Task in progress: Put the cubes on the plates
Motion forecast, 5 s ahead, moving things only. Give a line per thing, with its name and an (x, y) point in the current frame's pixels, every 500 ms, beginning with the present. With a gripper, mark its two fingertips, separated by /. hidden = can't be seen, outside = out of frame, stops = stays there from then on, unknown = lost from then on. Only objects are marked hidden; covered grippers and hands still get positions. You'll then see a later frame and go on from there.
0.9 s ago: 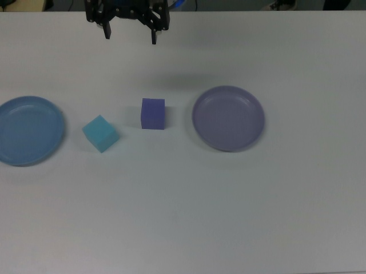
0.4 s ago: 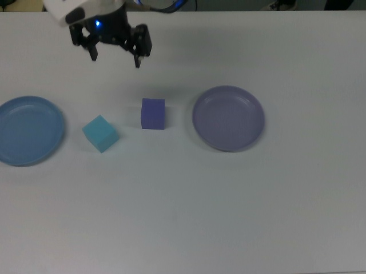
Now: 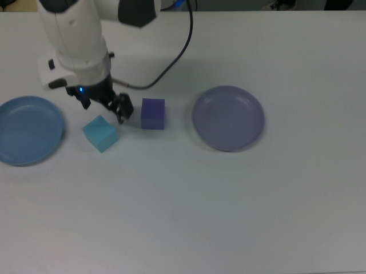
teal cube: (101, 134) (101, 134) (100, 134) (83, 130) (38, 114) (14, 121) (16, 123) stops
gripper: (89, 107)/(121, 120) (94, 118)/(117, 138) (93, 118)/(116, 138) (89, 124)/(106, 136) (20, 95)/(43, 102) (7, 116)/(29, 121) outside/(31, 120) (78, 106)/(113, 107) (127, 106)/(159, 114) (129, 106)/(160, 114) (123, 97)/(156, 101)

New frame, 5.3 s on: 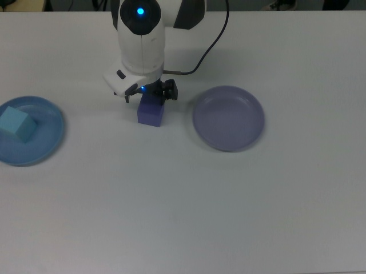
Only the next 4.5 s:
purple cube: (151, 110) (150, 112) (150, 114) (163, 112) (194, 108) (221, 112) (218, 115) stops
gripper: (130, 100)/(162, 103) (130, 102)/(162, 106) (132, 102)/(163, 106) (139, 113)/(160, 116) (182, 109)/(204, 106) (209, 111)/(232, 109) (200, 99)/(235, 97) (127, 36)/(167, 45) (120, 37)/(161, 44) (121, 40)/(161, 46)

